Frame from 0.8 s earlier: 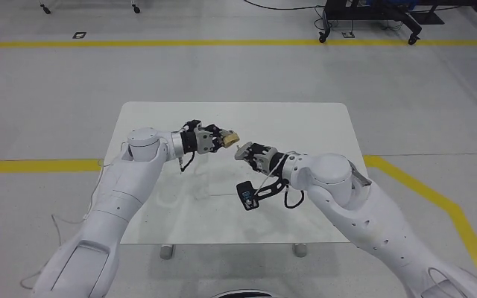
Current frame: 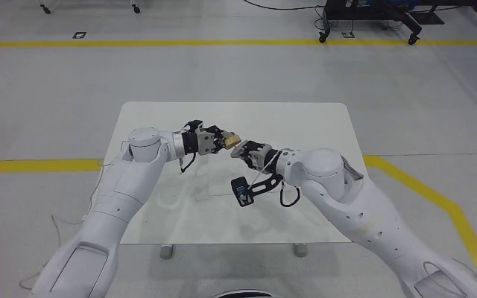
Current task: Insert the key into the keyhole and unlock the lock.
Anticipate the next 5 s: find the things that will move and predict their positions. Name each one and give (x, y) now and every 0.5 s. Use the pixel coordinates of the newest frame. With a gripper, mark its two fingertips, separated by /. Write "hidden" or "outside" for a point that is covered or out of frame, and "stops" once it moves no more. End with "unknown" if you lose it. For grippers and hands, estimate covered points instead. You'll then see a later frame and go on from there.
brass padlock: (230, 139) (232, 139) (232, 139) (229, 131) (226, 122) (226, 120) (225, 119) (225, 122) stops
small silver key: (236, 148) (236, 147) (238, 146) (235, 139) (231, 132) (232, 130) (232, 129) (231, 133) (234, 131) (230, 133) (233, 131)
robot's left gripper: (237, 136)/(237, 136) (238, 137)/(238, 136) (238, 137)/(238, 136) (238, 136)/(238, 136) (231, 113)/(230, 113) (231, 116)/(231, 115) (227, 109)/(227, 109) (228, 114)/(228, 114) stops
robot's right gripper: (235, 150)/(234, 150) (235, 149)/(235, 149) (237, 147)/(237, 147) (239, 152)/(235, 142) (246, 149)/(246, 131) (250, 166)/(253, 122) (238, 166)/(237, 148) (234, 141)/(234, 141) (232, 140)/(232, 139) (234, 153)/(236, 135) (234, 144)/(236, 128)

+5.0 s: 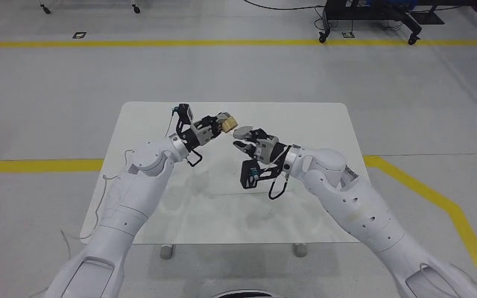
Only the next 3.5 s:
brass padlock: (227, 122) (230, 123) (232, 122) (234, 120) (233, 119) (238, 154) (227, 164) (222, 166)
small silver key: (233, 131) (236, 131) (240, 128) (243, 125) (243, 123) (246, 162) (232, 173) (228, 174)
robot's left gripper: (230, 115)/(230, 115) (232, 116)/(232, 115) (235, 117)/(235, 116) (232, 112)/(232, 112) (228, 112)/(228, 111) (237, 146)/(237, 146) (219, 156)/(235, 156) (188, 131)/(213, 129)
robot's right gripper: (234, 144)/(236, 129) (234, 134)/(235, 130) (240, 128)/(240, 128) (244, 125)/(244, 125) (244, 138)/(259, 110) (264, 144)/(291, 100) stops

